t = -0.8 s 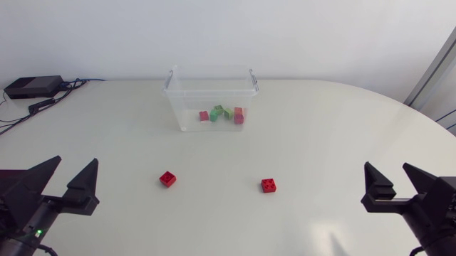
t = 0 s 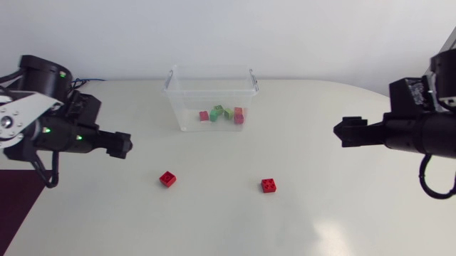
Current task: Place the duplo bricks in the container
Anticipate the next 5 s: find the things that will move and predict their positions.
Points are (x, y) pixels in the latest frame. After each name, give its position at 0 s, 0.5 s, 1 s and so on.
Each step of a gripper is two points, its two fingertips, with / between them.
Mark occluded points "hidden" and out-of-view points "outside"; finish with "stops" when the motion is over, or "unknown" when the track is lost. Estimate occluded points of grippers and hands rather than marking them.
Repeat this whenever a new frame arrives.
red duplo brick: (167, 179) (167, 179) (170, 181) (170, 181) hidden (177, 184) (183, 173) (182, 138) (183, 100) (186, 75) (197, 93)
red duplo brick: (269, 186) (269, 186) (269, 186) (269, 186) (269, 186) (269, 186) (269, 186) (270, 187) (262, 149) (255, 111) (249, 88)
robot's left gripper: (105, 144)/(135, 151) (145, 169)/(166, 183) (155, 173)/(171, 187) (156, 171)/(169, 183) (161, 172)/(175, 187) (169, 185)/(177, 196) (178, 181)/(182, 188) (177, 145)/(183, 151) (172, 97)/(180, 100) (185, 81)/(193, 83) (180, 84)/(198, 89)
robot's right gripper: (330, 134)/(366, 133) (291, 165)/(318, 161) (275, 179)/(299, 170) (270, 181)/(294, 170) (269, 181)/(294, 170) (260, 188)/(285, 177) (261, 191)/(278, 183) (265, 192)/(274, 188) (260, 152)/(269, 149) (252, 110)/(262, 107) (244, 90)/(254, 87)

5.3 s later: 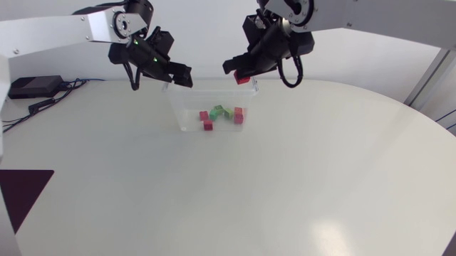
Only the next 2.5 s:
red duplo brick: (242, 76) (232, 94) (227, 116) (226, 120) stops
robot's left gripper: (172, 84)/(194, 89) (148, 75)/(174, 82) (124, 87)/(154, 99) (85, 95)/(121, 108) (62, 114)/(103, 126) (53, 133)/(96, 143)
robot's right gripper: (238, 81)/(247, 79) (230, 78)/(243, 75) (238, 85)/(263, 79) (286, 92)/(316, 84) (335, 116)/(374, 108) (360, 139)/(405, 132)

